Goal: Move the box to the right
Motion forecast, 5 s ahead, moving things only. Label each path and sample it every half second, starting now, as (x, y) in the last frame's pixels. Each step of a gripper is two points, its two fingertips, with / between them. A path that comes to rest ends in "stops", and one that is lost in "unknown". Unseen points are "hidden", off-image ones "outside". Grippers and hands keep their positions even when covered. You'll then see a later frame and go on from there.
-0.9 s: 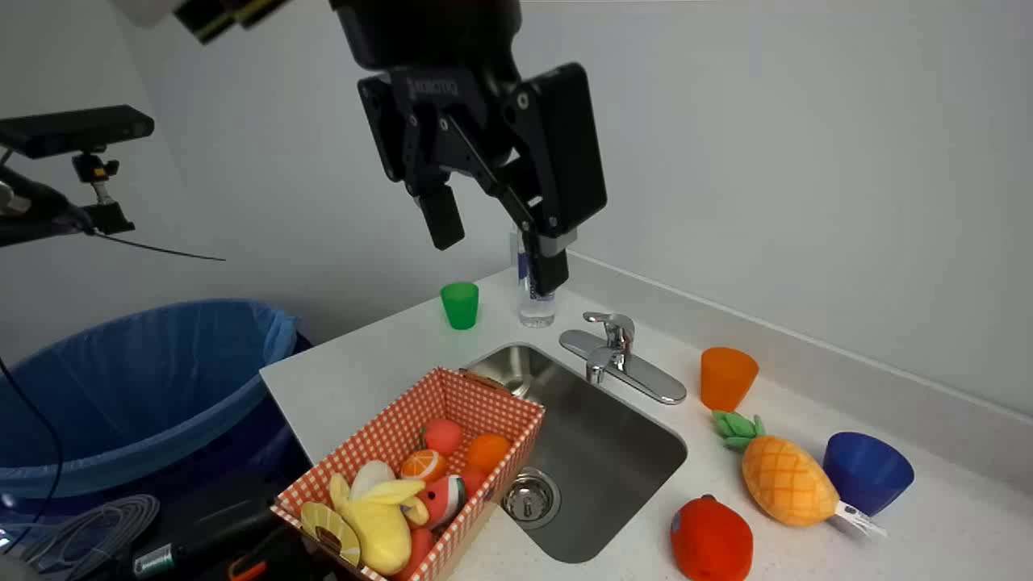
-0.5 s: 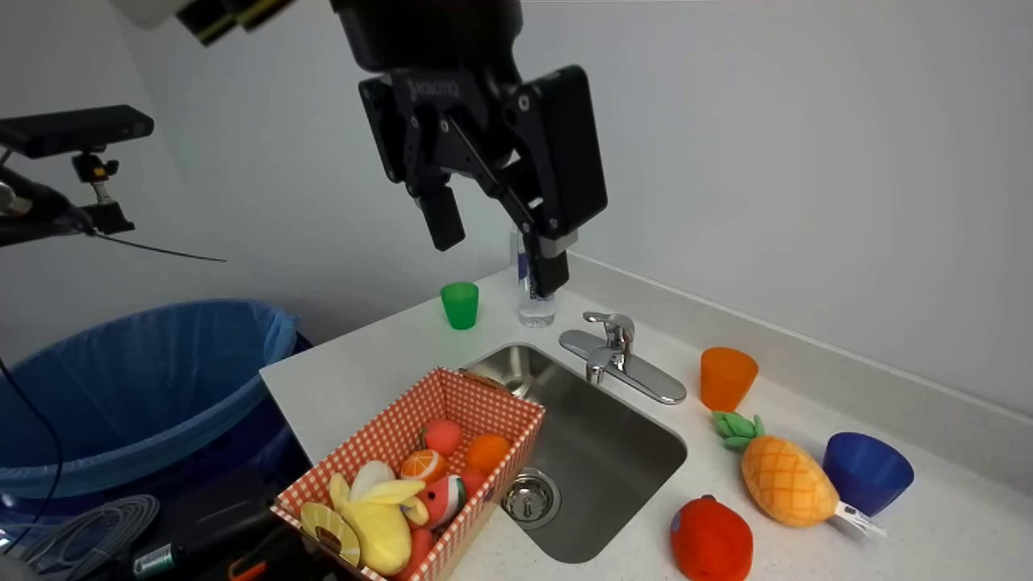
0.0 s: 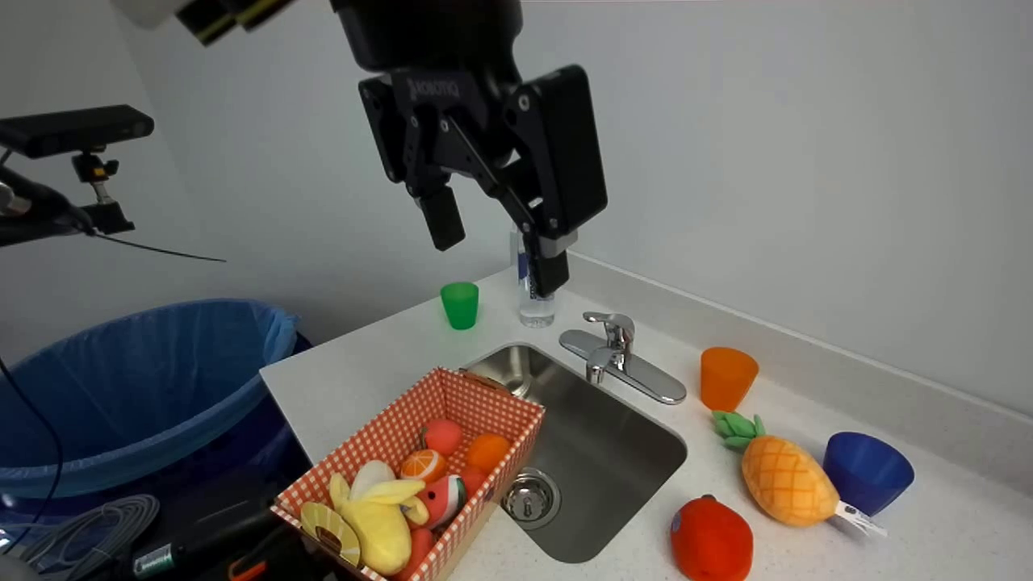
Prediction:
red checkered box of toy fruit: (410, 481) (410, 481) (410, 481) (410, 481) (410, 481) (410, 481) (410, 481) (410, 481) (410, 481) (422, 487) (459, 517)
gripper: (551, 287)/(456, 248) (551, 287)/(456, 248) (547, 298)/(455, 258) (541, 320)/(455, 283) (531, 390)/(457, 348) (525, 426)/(456, 387) (531, 437)/(466, 406) (537, 456)/(476, 425) (539, 479)/(481, 446) (533, 497)/(506, 478) (547, 529)/(541, 523)

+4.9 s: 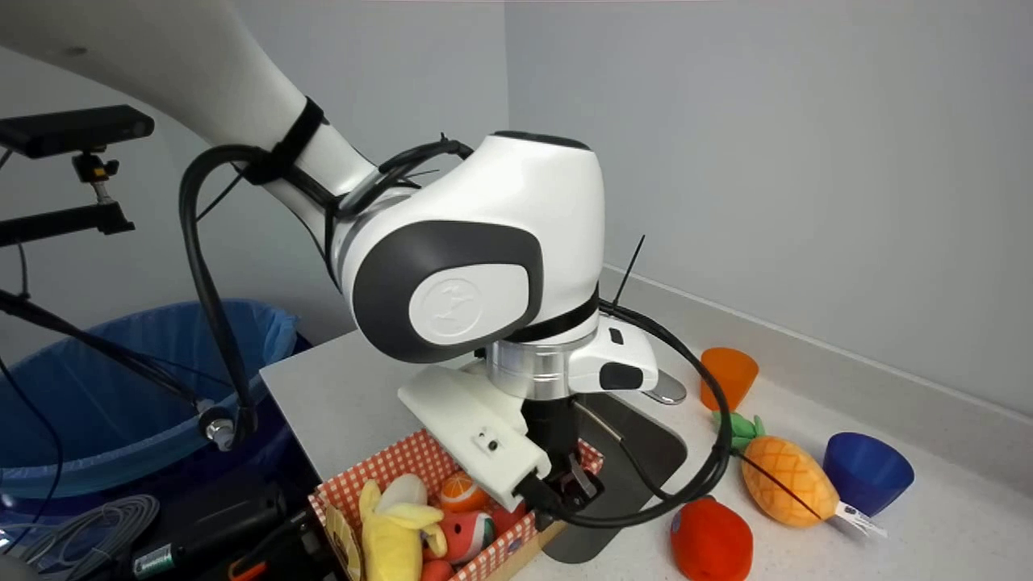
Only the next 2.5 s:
red checkered box of toy fruit: (452, 512) (503, 553) (541, 578) (556, 579) stops
gripper: (543, 524)/(536, 517) outside/(577, 576) outside outside outside (682, 532)/(598, 466)

